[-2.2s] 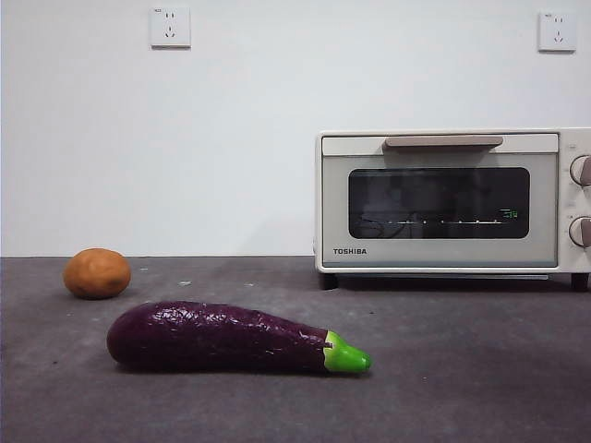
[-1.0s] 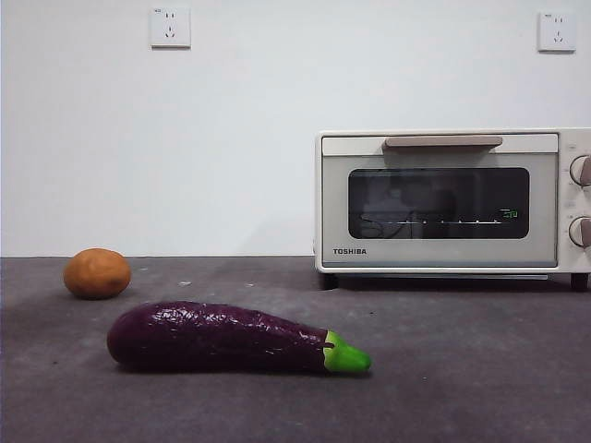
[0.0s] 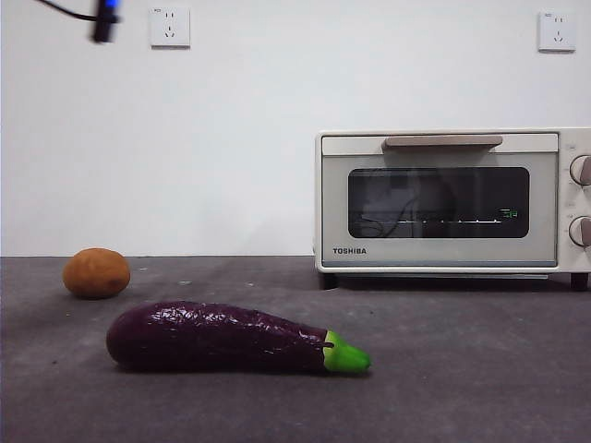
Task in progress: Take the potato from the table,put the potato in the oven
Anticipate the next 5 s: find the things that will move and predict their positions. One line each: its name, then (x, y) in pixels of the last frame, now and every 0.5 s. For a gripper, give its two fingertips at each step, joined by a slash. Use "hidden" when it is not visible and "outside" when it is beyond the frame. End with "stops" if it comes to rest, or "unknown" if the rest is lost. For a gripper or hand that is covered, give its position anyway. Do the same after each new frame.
oven door with glass window: (440, 200) (440, 200) (440, 200) (440, 200) (440, 200) (440, 200) (449, 211) (458, 229) (461, 249) (463, 269) (463, 273)
left gripper: outside outside (409, 38)/(412, 33) (409, 96)/(413, 91) (409, 123)/(414, 119) (418, 140)/(423, 136) (448, 168)/(453, 163) (468, 218)/(475, 213) (460, 238)/(466, 234) (466, 243)/(472, 239) (447, 199)/(453, 194)

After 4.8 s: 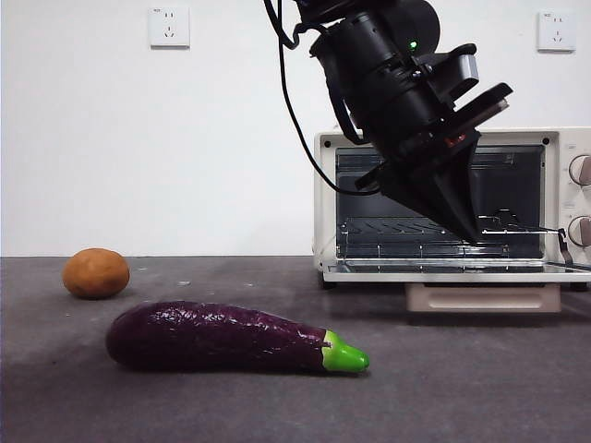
left gripper: (474, 244)/(479, 239) (413, 143)/(421, 137) (370, 34)/(379, 30) outside outside outside outside outside outside outside outside
right gripper: outside outside outside outside outside outside outside (77, 38)/(94, 44) (66, 99)/(100, 107) (46, 172)/(118, 186) (47, 208)/(130, 219)

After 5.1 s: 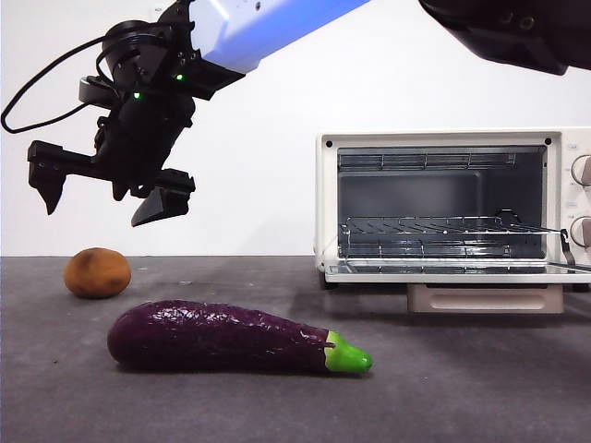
brown potato: (97, 273) (97, 273) (95, 271) (101, 241) (136, 140) hidden hidden hidden hidden (515, 139) (474, 162)
right gripper: (49, 214)/(132, 224) (45, 251)/(127, 257) (45, 270)/(120, 276) (77, 251)/(128, 255) (113, 147)/(170, 151) outside outside outside outside (497, 150)/(557, 155) (454, 173)/(509, 179)

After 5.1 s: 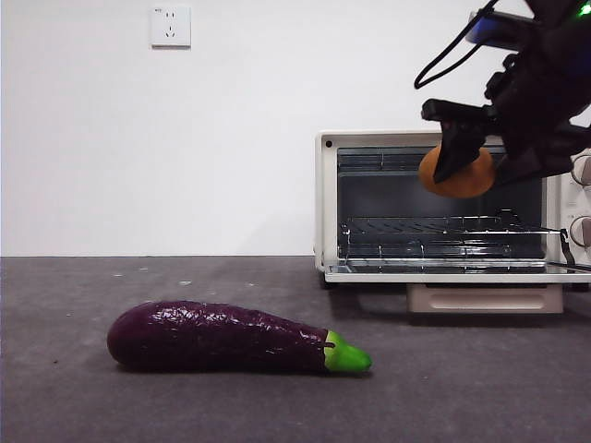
brown potato: (457, 171) (422, 194) (427, 203) stops
left gripper: outside outside outside outside outside (221, 115)/(228, 108) (250, 222)/(255, 217) (276, 265)/(280, 260) (298, 291)/(303, 287) (317, 299)/(321, 295) (329, 294)/(333, 290)
right gripper: (436, 182)/(489, 188) (403, 203)/(450, 209) (400, 210)/(466, 215) (447, 140)/(537, 146) outside outside outside outside outside outside outside

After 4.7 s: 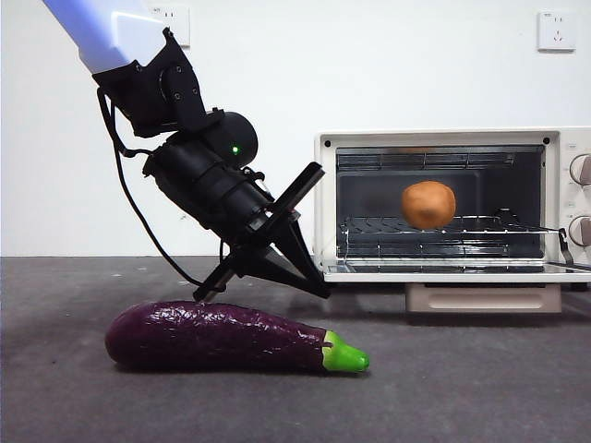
brown potato: (428, 205) (430, 204) (427, 195) (423, 191) (414, 199) stops
oven door with glass window: (463, 273) (464, 269) (463, 242) (456, 214) (440, 200) stops
left gripper: (325, 298)/(330, 293) (330, 293)/(334, 288) (347, 262)/(351, 257) (355, 214)/(358, 210) (375, 130)/(377, 126) (373, 82)/(376, 79) outside outside outside outside outside

